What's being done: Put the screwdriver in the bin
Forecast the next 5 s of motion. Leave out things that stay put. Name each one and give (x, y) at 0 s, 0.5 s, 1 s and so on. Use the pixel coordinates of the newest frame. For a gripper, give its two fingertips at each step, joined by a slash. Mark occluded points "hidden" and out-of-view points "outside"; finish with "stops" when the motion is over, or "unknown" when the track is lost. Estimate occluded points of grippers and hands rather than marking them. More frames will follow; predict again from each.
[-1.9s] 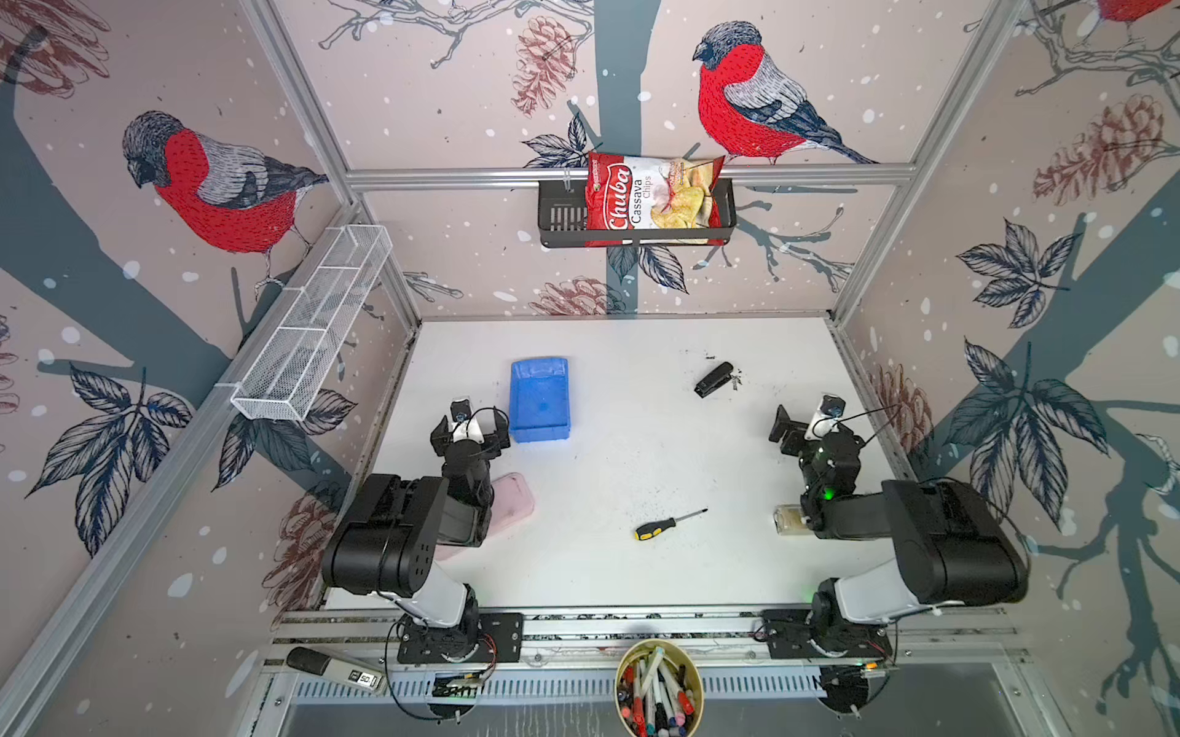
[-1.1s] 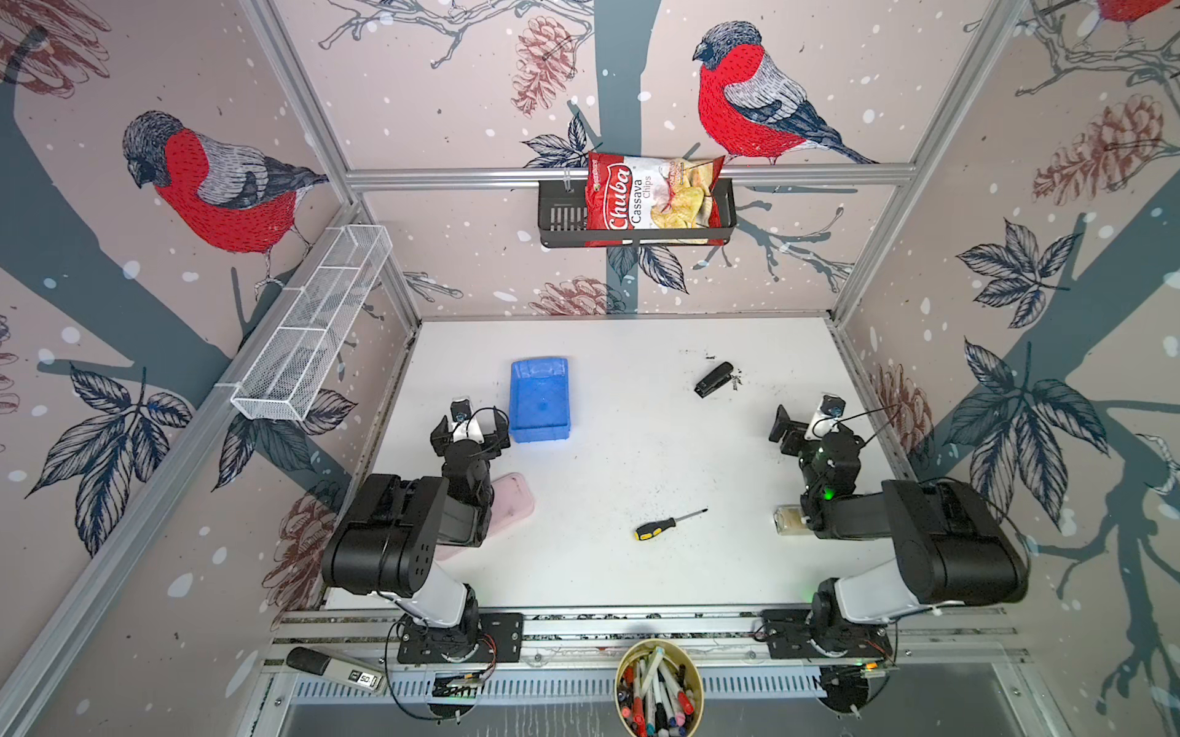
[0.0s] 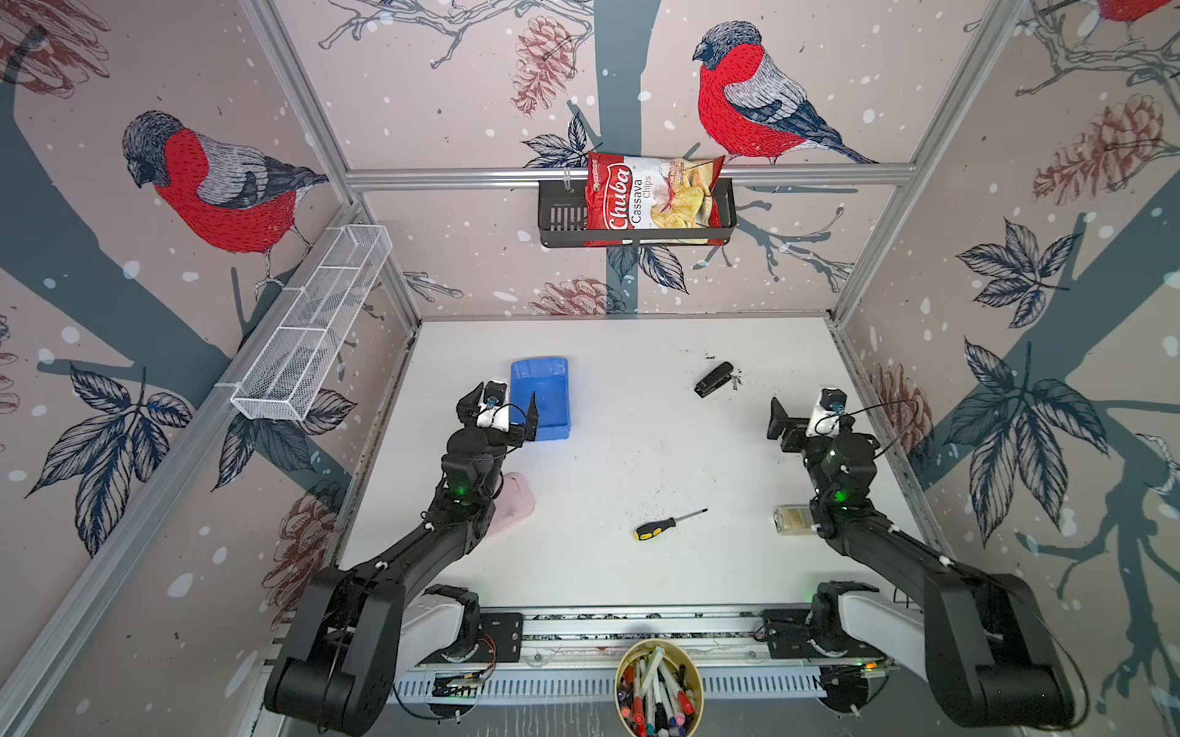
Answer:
black and yellow screwdriver: (667, 525) (667, 525) (667, 525) (667, 525) (667, 525) (667, 522) (663, 505) (663, 467) (672, 428) stops
robot's left gripper: (485, 384)/(533, 394) (564, 404)/(601, 436) (625, 452)/(652, 493) (644, 488)/(661, 523) (651, 515)/(661, 539) (658, 517)/(661, 523) (648, 511)/(652, 518) (650, 469)/(655, 475) (666, 433)/(673, 437) (678, 433)/(684, 438) (675, 432)/(689, 443)
robot's right gripper: (774, 400)/(822, 402) (742, 434)/(784, 410) (733, 490)/(763, 450) (731, 508)/(757, 464) (722, 520)/(744, 474) (720, 514)/(744, 470) (719, 506)/(747, 463) (712, 448)/(748, 431) (701, 404)/(725, 409) (692, 401)/(696, 403) (686, 400)/(688, 400)

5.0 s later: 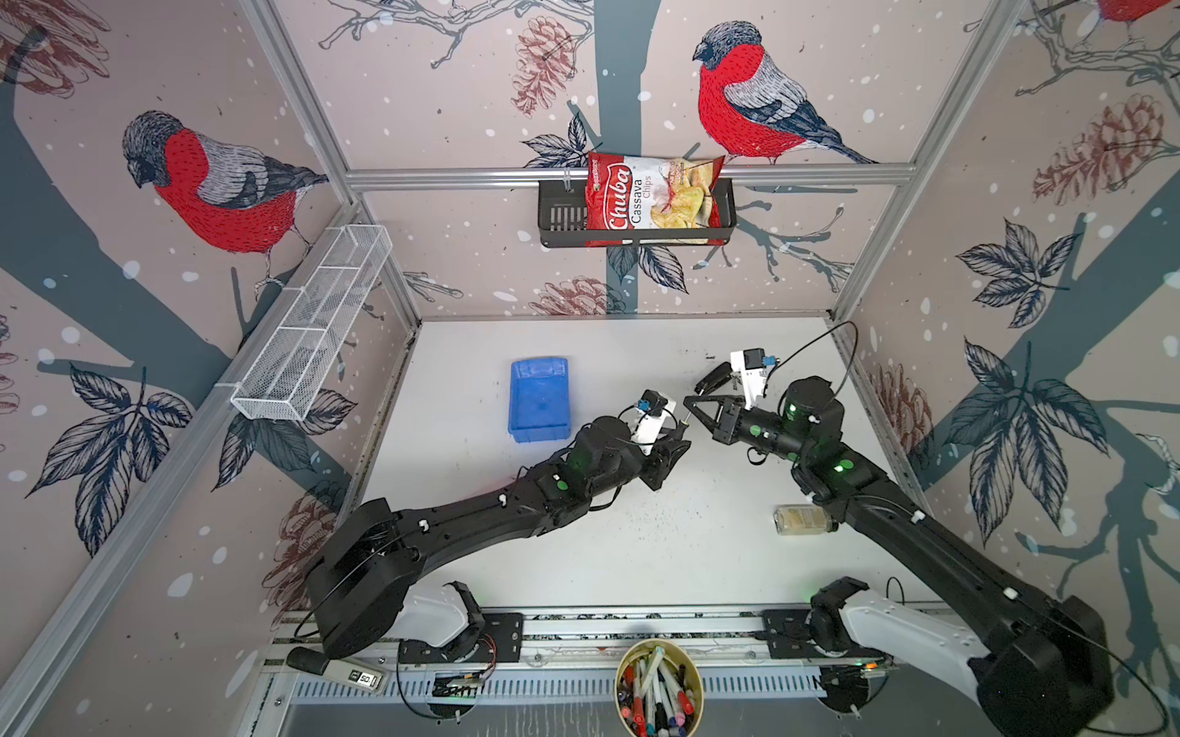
black and yellow screwdriver: (675, 433) (670, 430) (658, 418) (597, 389) (549, 365) (542, 389) (542, 399) stops
robot's left gripper: (675, 432)/(689, 443) (679, 437)/(686, 442) (659, 425)/(666, 429) (602, 395)/(609, 396) (551, 371)/(559, 370) (541, 386)/(549, 385) (541, 404)/(548, 404) (537, 406)/(550, 406) (530, 390)/(550, 390) (535, 381)/(556, 381) (520, 375)/(557, 377)
robot's right gripper: (685, 400)/(687, 400) (678, 408)/(680, 407) (670, 410)/(697, 398) (656, 416)/(686, 398) (624, 421)/(652, 397) (622, 425)/(652, 400) (620, 429)/(650, 403) (621, 428)/(652, 403) (621, 425)/(653, 401) (623, 421)/(656, 397) (681, 392)/(721, 380)

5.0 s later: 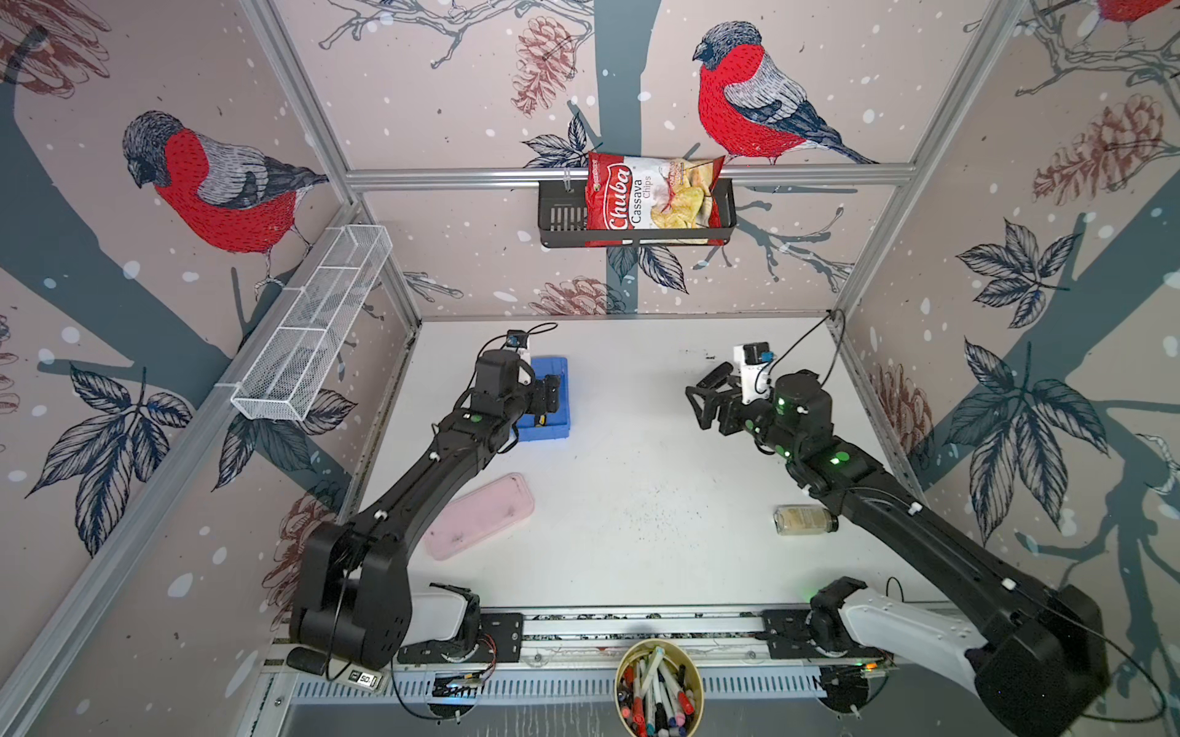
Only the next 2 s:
robot's left gripper: (517, 377)/(558, 380) (486, 411)/(533, 413) (465, 425)/(511, 423) (451, 421)/(496, 415) (451, 418)/(497, 412)
robot's right gripper: (687, 390)/(728, 380) (762, 391)/(810, 396) (792, 414)/(838, 428) stops

